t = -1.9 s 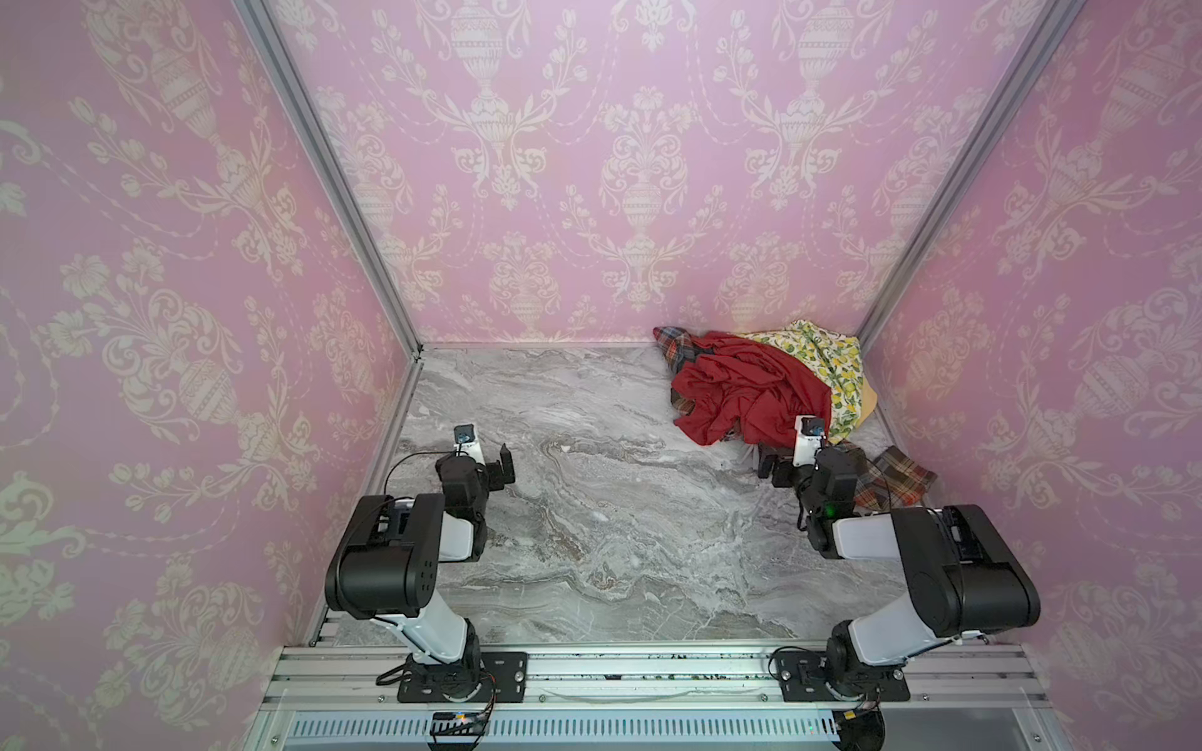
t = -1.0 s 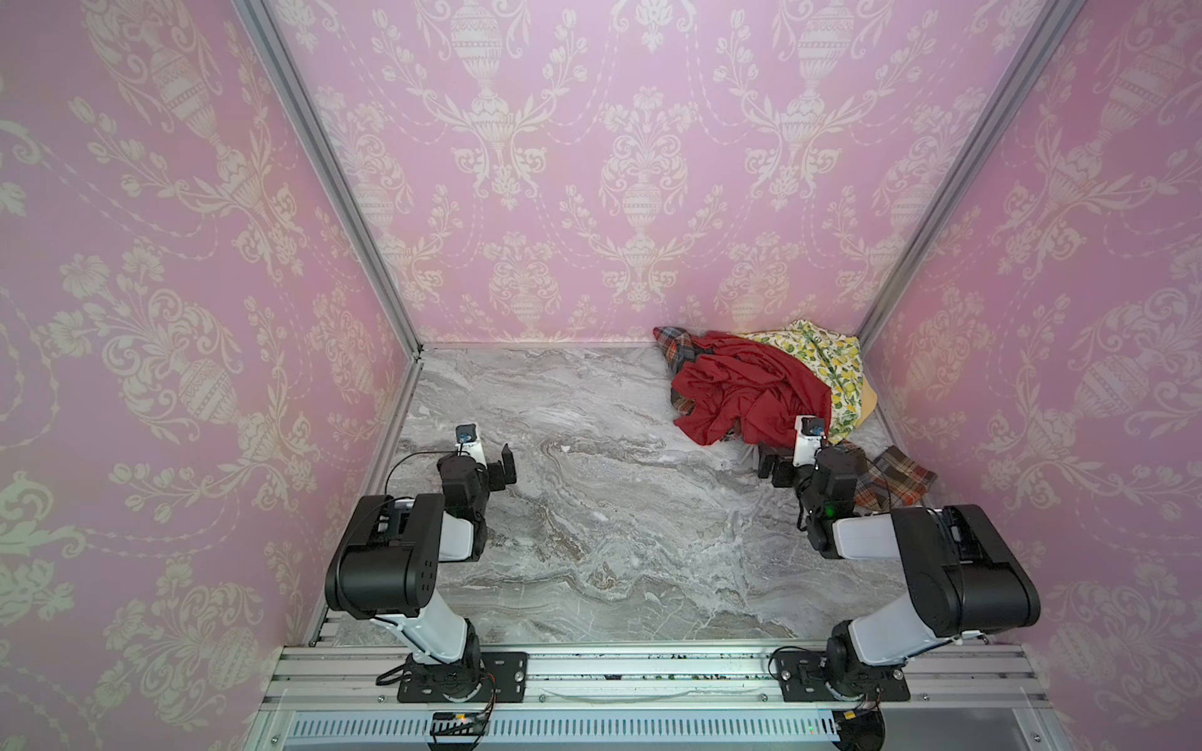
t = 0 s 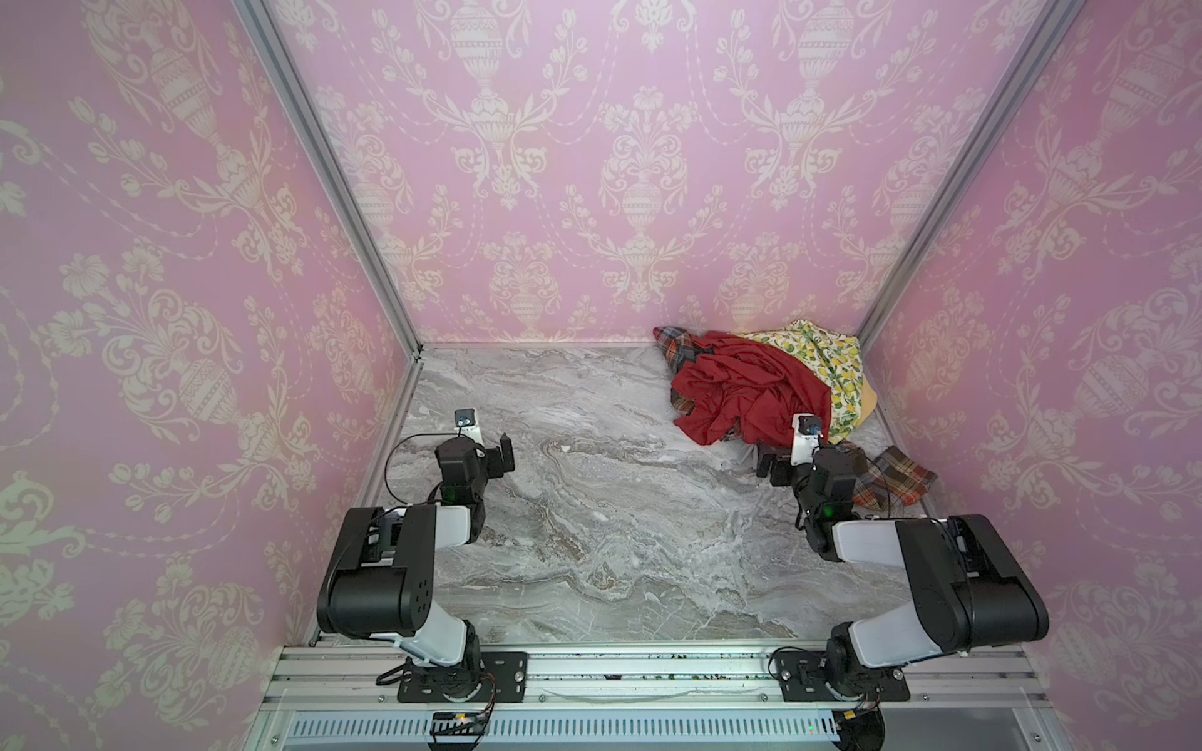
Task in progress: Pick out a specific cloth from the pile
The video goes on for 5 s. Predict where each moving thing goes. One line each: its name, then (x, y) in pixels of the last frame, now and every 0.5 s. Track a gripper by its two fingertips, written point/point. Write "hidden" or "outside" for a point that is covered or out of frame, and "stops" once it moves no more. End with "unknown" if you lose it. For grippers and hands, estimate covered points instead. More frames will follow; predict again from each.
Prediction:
robot's left gripper: (460, 442)/(505, 438) (491, 383)/(539, 385) (553, 414)/(596, 428) (589, 432)/(629, 452) (608, 443)/(646, 470) (615, 441)/(652, 463) (650, 415)/(677, 425) (653, 401)/(671, 406) (663, 389)/(678, 393) stops
robot's right gripper: (759, 441)/(804, 439) (772, 428)/(820, 431) (769, 418)/(814, 426) (781, 425)/(821, 440) (822, 433)/(851, 461) (792, 435)/(823, 454) (762, 431)/(798, 437) (752, 420)/(786, 424) (746, 413)/(781, 416) (746, 411)/(782, 412) (740, 409)/(778, 406)

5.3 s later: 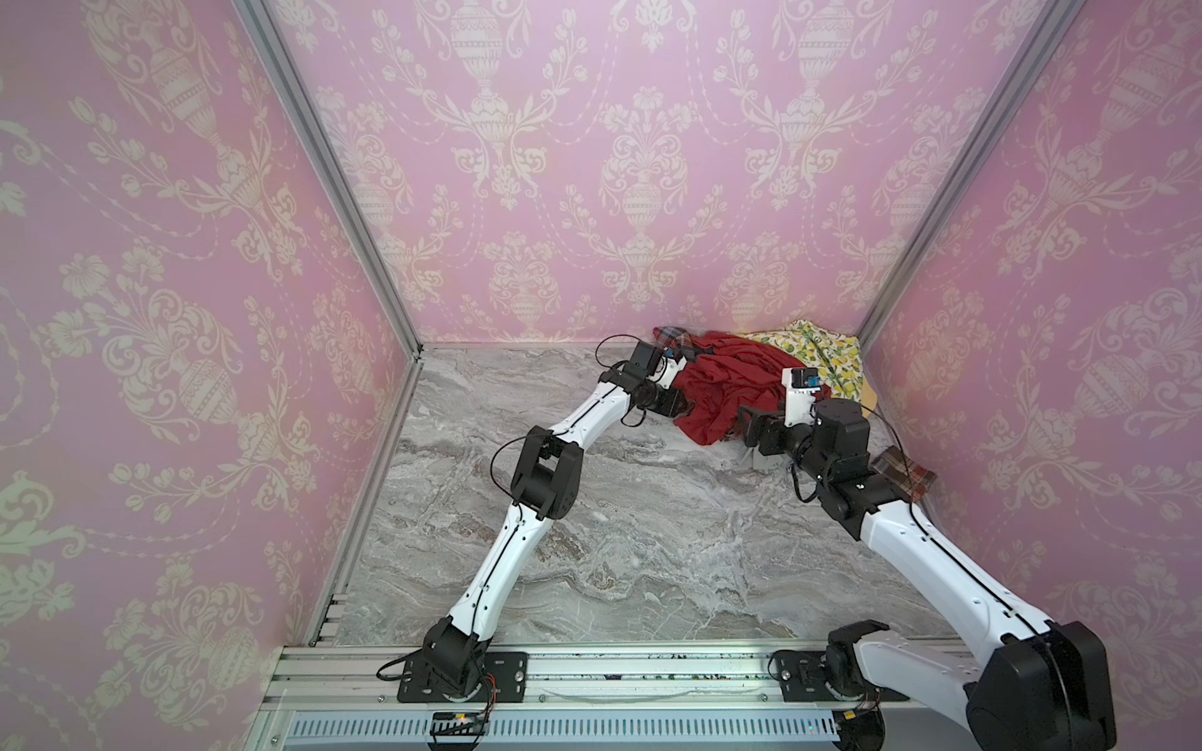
plaid cloth: (789, 413) (787, 411) (785, 409) (756, 396) (722, 382) (711, 366) (710, 360) (714, 367) (709, 347) (682, 323) (659, 326)
red cloth: (748, 389) (747, 388) (746, 387) (753, 381) (768, 388) (776, 403) (770, 407) (762, 406) (755, 405) (748, 401) (744, 398)
robot's left gripper: (672, 401)/(685, 406) (681, 395)/(681, 395) (687, 375)/(687, 375) (703, 326)/(704, 327) (708, 304)/(709, 304) (712, 248)/(713, 248) (715, 244)/(716, 244) (698, 265)/(699, 265) (625, 323)/(653, 328) (588, 346)/(628, 358) (590, 356)/(630, 374)
robot's right gripper: (739, 408)/(777, 405) (741, 411)/(779, 408) (753, 404)/(793, 404) (755, 397)/(796, 399) (752, 379)/(795, 380) (741, 345)/(787, 339) (701, 355)/(740, 338) (713, 330)/(715, 330) (728, 257)/(730, 257) (695, 217)/(697, 217) (663, 230)/(665, 230)

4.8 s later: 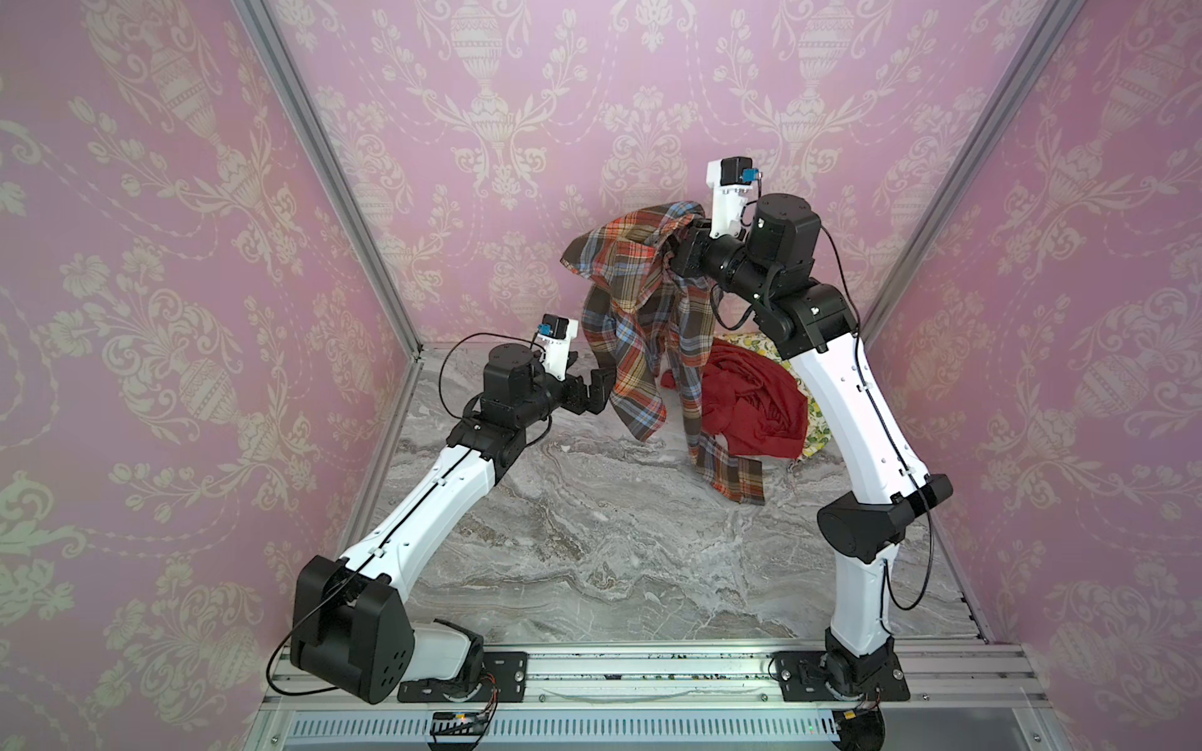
plaid cloth: (655, 321) (665, 334) (679, 339) (686, 344) (673, 345) (615, 338) (524, 315) (496, 343) (494, 363) (502, 395) (509, 417)
robot's left gripper: (578, 357)/(619, 372) (621, 361)/(659, 384) (658, 342)/(695, 363) (698, 342)/(699, 343) (663, 329)/(665, 330) (593, 297)/(595, 297) (493, 275)/(495, 275) (476, 300)/(478, 300) (472, 321)/(474, 321) (493, 360)/(494, 360) (498, 396)/(500, 395)
robot's right gripper: (666, 221)/(669, 221) (664, 240)/(667, 240) (671, 243)/(673, 243) (678, 252)/(681, 253) (717, 279)/(719, 280) (659, 321)/(688, 327) (651, 338)/(683, 337) (654, 373)/(687, 369) (659, 390)/(692, 386) (662, 402)/(695, 397) (665, 415)/(699, 409)

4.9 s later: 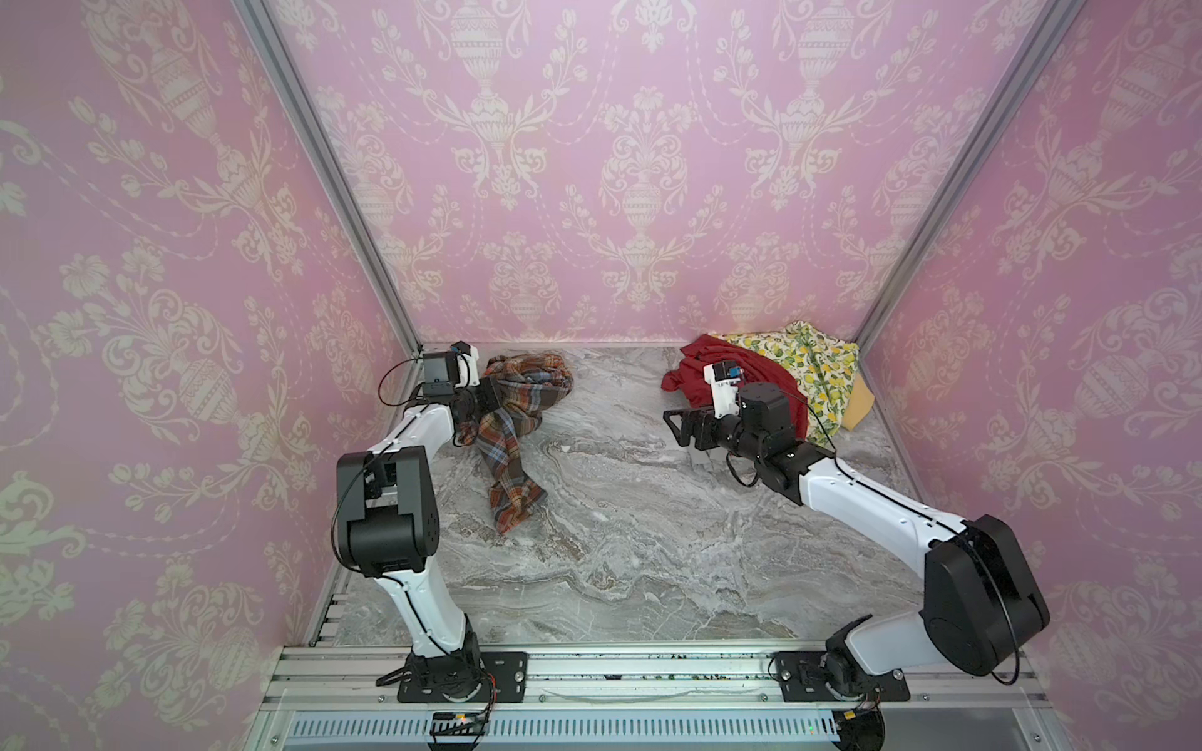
plaid cloth: (509, 417) (511, 418) (509, 420) (492, 419) (474, 399) (466, 373) (457, 305) (475, 392) (495, 426) (498, 419) (493, 408)
robot's left gripper: (500, 393)/(502, 392) (496, 395)/(497, 394) (487, 407)/(488, 406) (490, 395)/(491, 394) (465, 334)/(467, 333) (462, 300)/(464, 299) (438, 223)/(439, 221) (462, 336)/(463, 334) (490, 397)/(492, 396) (492, 416)/(493, 415) (480, 393)/(503, 381)
robot's right gripper: (664, 414)/(698, 409) (665, 414)/(699, 409) (666, 417)/(700, 411) (666, 416)/(699, 410) (653, 414)/(686, 406) (640, 414)/(673, 404) (564, 422)/(596, 408) (569, 431)/(602, 417) (583, 449)/(615, 435) (598, 448)/(632, 434) (624, 440)/(664, 425)

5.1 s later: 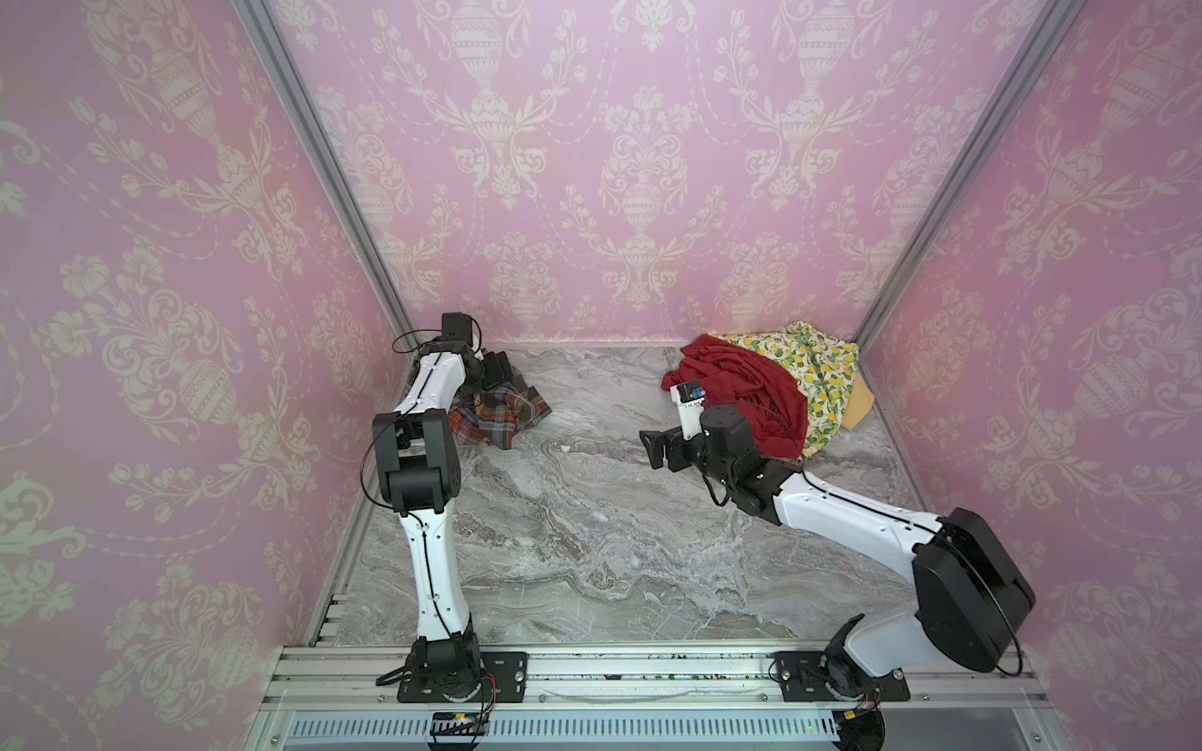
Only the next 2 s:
robot's left gripper: (481, 390)/(512, 375) (468, 386)/(510, 374) (451, 442)/(495, 432) (448, 441)/(493, 432) (460, 458)/(504, 452)
robot's right gripper: (642, 433)/(683, 419) (754, 426)/(805, 420) (772, 447)/(820, 447) stops

